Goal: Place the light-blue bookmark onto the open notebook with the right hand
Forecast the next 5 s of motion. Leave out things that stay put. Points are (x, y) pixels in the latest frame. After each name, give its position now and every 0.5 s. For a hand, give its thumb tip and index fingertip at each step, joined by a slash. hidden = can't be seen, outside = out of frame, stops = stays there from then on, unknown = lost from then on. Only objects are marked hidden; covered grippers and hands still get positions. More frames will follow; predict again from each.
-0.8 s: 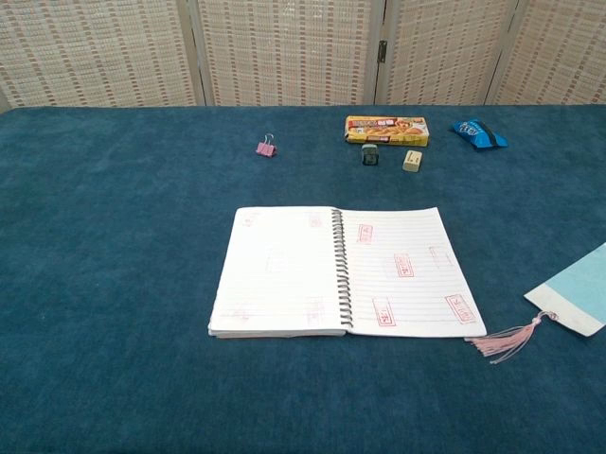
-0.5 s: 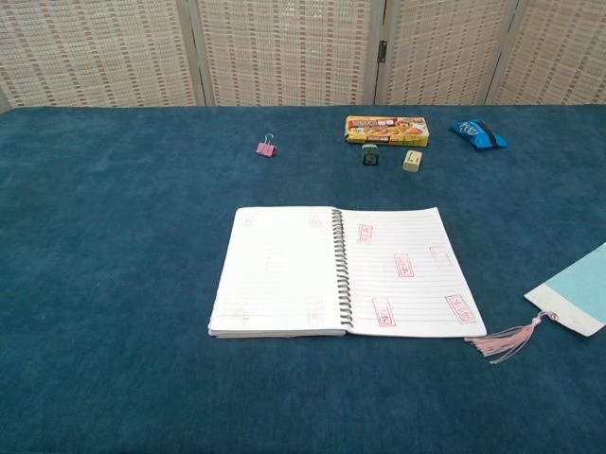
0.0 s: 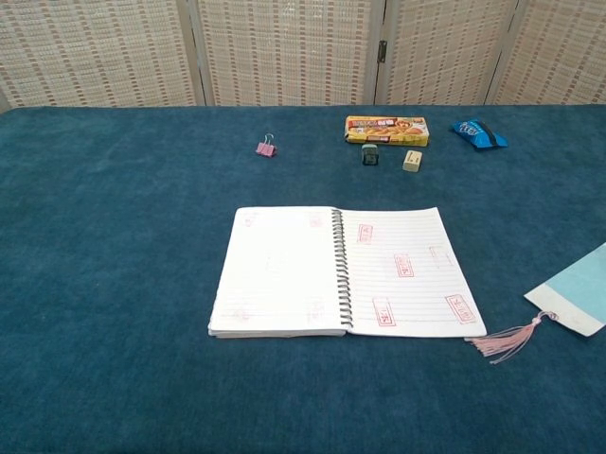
light-blue bookmark with pink tassel: (603, 279) (603, 279) (603, 279) (603, 279) (603, 279) (604, 279) (589, 258) (530, 241) (438, 252) (413, 279) (410, 279)
right robot hand: outside (604, 303)/(569, 257) (604, 306)/(564, 261) (604, 311)/(558, 266) (604, 314)/(560, 271) (604, 314)/(562, 273) (594, 302)/(545, 255) (547, 288)/(488, 239) (473, 295)/(400, 249) (452, 318)/(374, 279) (445, 306)/(376, 283)

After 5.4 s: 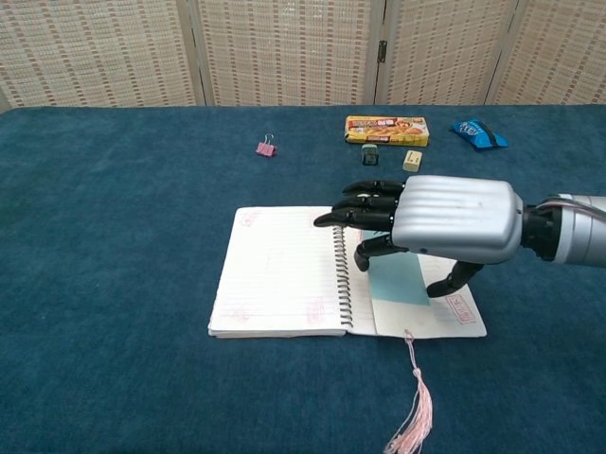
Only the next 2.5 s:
light-blue bookmark with pink tassel: (396, 268) (390, 266) (390, 264) (383, 267) stops
right robot hand: (427, 291)/(364, 270) (420, 290)/(359, 270) (420, 288)/(360, 267) (418, 288)/(349, 264) (425, 273)/(347, 235) (558, 208)/(510, 83)

